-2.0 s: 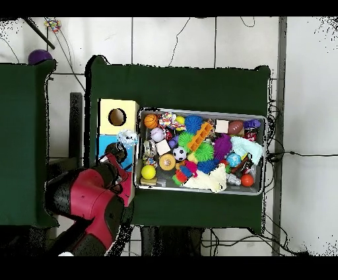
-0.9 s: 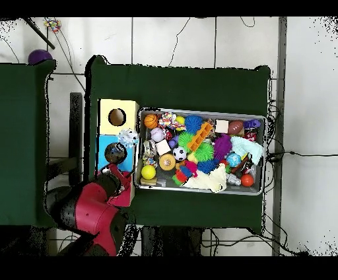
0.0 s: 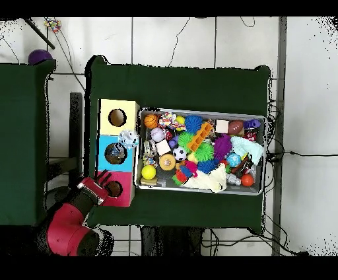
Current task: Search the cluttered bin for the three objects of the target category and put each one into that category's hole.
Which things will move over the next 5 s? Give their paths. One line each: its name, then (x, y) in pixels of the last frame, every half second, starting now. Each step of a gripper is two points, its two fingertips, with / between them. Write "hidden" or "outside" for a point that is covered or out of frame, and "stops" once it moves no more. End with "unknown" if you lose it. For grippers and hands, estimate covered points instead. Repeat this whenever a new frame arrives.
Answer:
robot gripper: (106, 170)/(111, 174) (123, 166)/(128, 169) (157, 195)/(163, 198) (164, 222)/(169, 224) (115, 213)/(123, 211) (162, 220)/(172, 220) (195, 229)/(206, 231) (192, 231)/(203, 234) (180, 214)/(189, 216) (173, 192)/(183, 197) (167, 178)/(176, 183)

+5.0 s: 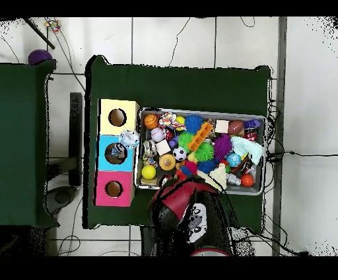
robot gripper: (167, 178)/(176, 183) (159, 171)/(169, 176) (149, 168)/(158, 173) (143, 166)/(152, 171) (146, 164)/(156, 169) (156, 154)/(166, 159) (163, 147)/(172, 152) (154, 137)/(162, 142) (138, 133)/(146, 137) (133, 135)/(140, 139) (132, 140)/(138, 145)

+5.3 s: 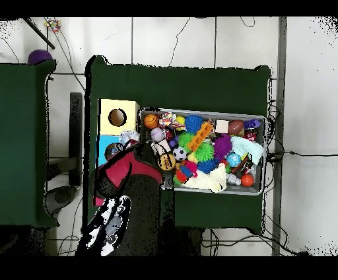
robot gripper: (132, 144)/(137, 148) (128, 148)/(134, 153) (155, 142)/(161, 145) (198, 134)/(204, 136) (231, 118)/(236, 119) (222, 102)/(228, 104) (199, 95)/(205, 96) (171, 93)/(177, 95) (152, 95)/(158, 97) (150, 100)/(156, 102) (157, 107)/(163, 109)

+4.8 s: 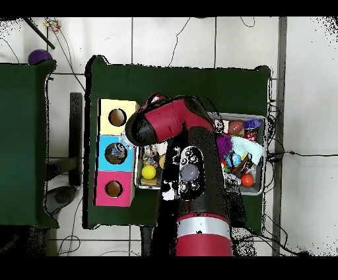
clear ball with blue pieces: (129, 139) (129, 139) hidden hidden hidden hidden hidden (128, 149) (141, 164) (167, 175) (167, 173)
robot gripper: (157, 105)/(163, 107) (157, 109)/(163, 111) (150, 110)/(156, 113) (147, 111)/(153, 114) (144, 111)/(150, 114) (139, 114)/(144, 117) (133, 123)/(137, 127) (130, 139)/(134, 143) (102, 161)/(106, 164) (79, 178)/(84, 180) (94, 193)/(100, 195)

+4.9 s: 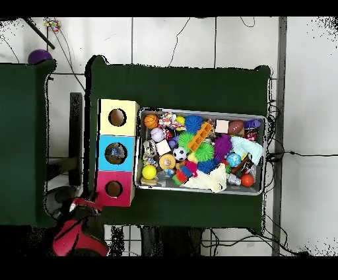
robot gripper: (91, 187)/(97, 189) (107, 214)/(114, 216) (119, 230)/(132, 231) (129, 235)/(143, 235) (121, 236)/(135, 235) (119, 229)/(133, 228) (172, 229)/(186, 230) (202, 233)/(216, 236) (206, 229)/(220, 233) (197, 217)/(211, 220) (179, 212)/(193, 213)

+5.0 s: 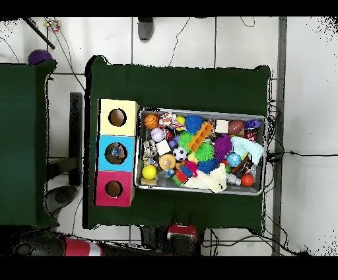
robot gripper: (177, 211)/(192, 212) (156, 200)/(172, 200) (151, 197)/(167, 196) (155, 202)/(172, 201) (175, 215)/(191, 215) (176, 225)/(192, 227) (161, 224)/(176, 227) (147, 217)/(161, 221) (139, 205)/(153, 211) (138, 201)/(152, 207) (141, 199)/(154, 205)

